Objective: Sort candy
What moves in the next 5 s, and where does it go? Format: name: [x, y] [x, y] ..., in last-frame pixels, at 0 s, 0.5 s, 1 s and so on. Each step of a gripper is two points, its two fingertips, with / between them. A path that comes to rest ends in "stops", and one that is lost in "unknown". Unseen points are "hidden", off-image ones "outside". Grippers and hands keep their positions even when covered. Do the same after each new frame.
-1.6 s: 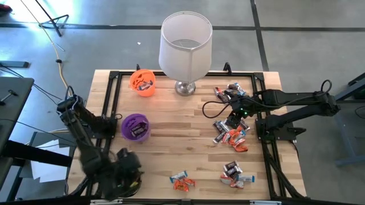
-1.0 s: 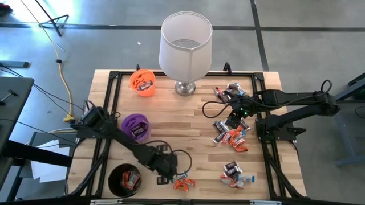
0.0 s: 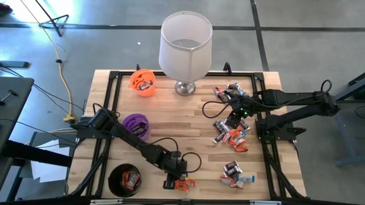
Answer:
blue and white candy bar: hidden hidden hidden [188, 171] [185, 165] [169, 136] [149, 106] [143, 87] [139, 76] [143, 84] hidden
robot's left gripper: [180, 173]/[179, 178] [183, 175]/[183, 179] [186, 170]/[186, 173] [188, 171]/[188, 173] [188, 169]/[188, 169] [174, 142]/[174, 142] [148, 107]/[148, 107] [137, 85]/[137, 85] [138, 74]/[138, 74] [137, 75]/[138, 77] [155, 105]/[155, 108]

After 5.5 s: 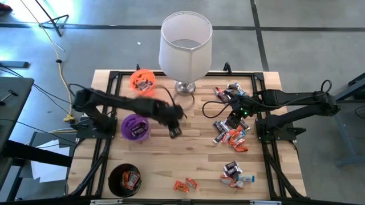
small orange wrapped candy: [192, 183] [192, 183] [192, 183] [192, 183] [192, 183] [193, 181] [191, 172] [179, 167] [155, 168] [131, 169] hidden
robot's left gripper: [178, 123]/[179, 126] [191, 160]/[192, 163] [191, 178]/[191, 181] [191, 179]/[190, 184] [192, 178]/[191, 185] [190, 175]/[190, 181] [190, 174]/[190, 174] [179, 167]/[179, 167] [132, 165]/[132, 165] [121, 173]/[122, 174] [119, 174]/[121, 176]

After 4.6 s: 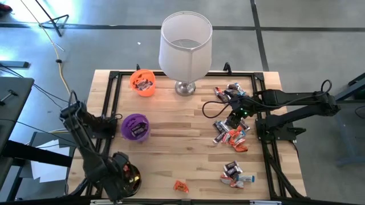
small orange wrapped candy: [126, 169] hidden hidden [121, 183] [121, 183] [121, 183] [121, 183] [121, 183] [121, 183] hidden [121, 183]
wide orange wrapped candy: [181, 186] [181, 186] [181, 186] [181, 186] [181, 186] [181, 186] [181, 186] hidden hidden [143, 170] [125, 182]
robot's left gripper: [118, 174]/[119, 175] [122, 172]/[123, 175] [153, 165]/[152, 168] [171, 176]/[170, 179] [178, 190]/[177, 196] [183, 185]/[181, 192] [183, 182]/[181, 188] [182, 175]/[182, 177] [172, 162]/[172, 162] [142, 170]/[142, 170] [124, 180]/[124, 181]

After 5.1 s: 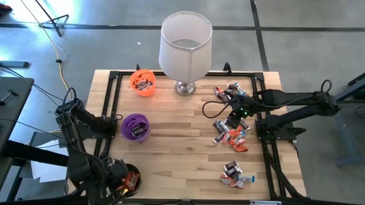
wide orange wrapped candy: [121, 184] [123, 177] [127, 175] [130, 176] [129, 179] stops
robot's left gripper: [123, 181]/[123, 182] [121, 175]/[121, 175] [124, 175]/[124, 176] [121, 180]/[124, 181] [121, 164]/[126, 168] [123, 142]/[127, 146] [133, 142]/[135, 147] [161, 157]/[160, 164] [174, 156]/[173, 162] [175, 151]/[175, 157] [177, 143]/[178, 150]

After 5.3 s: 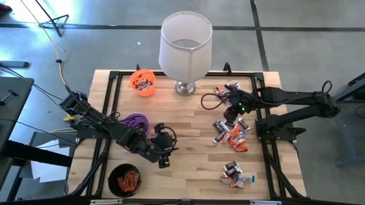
robot's left gripper: [177, 141]/[178, 147] [175, 139]/[176, 145] [177, 136]/[178, 142] [173, 126]/[174, 132] [176, 132]/[177, 138] [174, 133]/[175, 139] [171, 130]/[171, 136] [169, 128]/[170, 134] [166, 127]/[167, 133] stops
robot's right gripper: [225, 113]/[230, 109] [226, 103]/[232, 99] [226, 104]/[232, 99] [240, 109]/[247, 104] [244, 111]/[250, 106] [240, 102]/[246, 100] [243, 101]/[249, 99] [244, 103]/[251, 101] [239, 104]/[246, 102] [240, 104]/[242, 103] [243, 105]/[243, 105]

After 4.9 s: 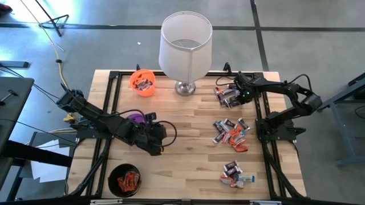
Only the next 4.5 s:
blue and white candy bar: hidden [240, 98] [234, 101] [224, 109] [215, 116] [213, 117] [211, 118] stops
robot's left gripper: [165, 129]/[166, 135] [165, 131]/[166, 137] [165, 128]/[167, 134] [170, 123]/[172, 129] [187, 128]/[188, 134] [203, 128]/[204, 135] [204, 123]/[205, 129] [205, 119]/[206, 125] [206, 114]/[207, 120] [207, 115]/[208, 121]
robot's right gripper: [242, 104]/[242, 104] [244, 108]/[244, 108] [234, 112]/[234, 112] [216, 120]/[216, 120] [215, 127]/[215, 127] [211, 127]/[211, 127] [212, 126]/[212, 126] [214, 126]/[214, 126] [212, 126]/[212, 126] [211, 124]/[211, 124]

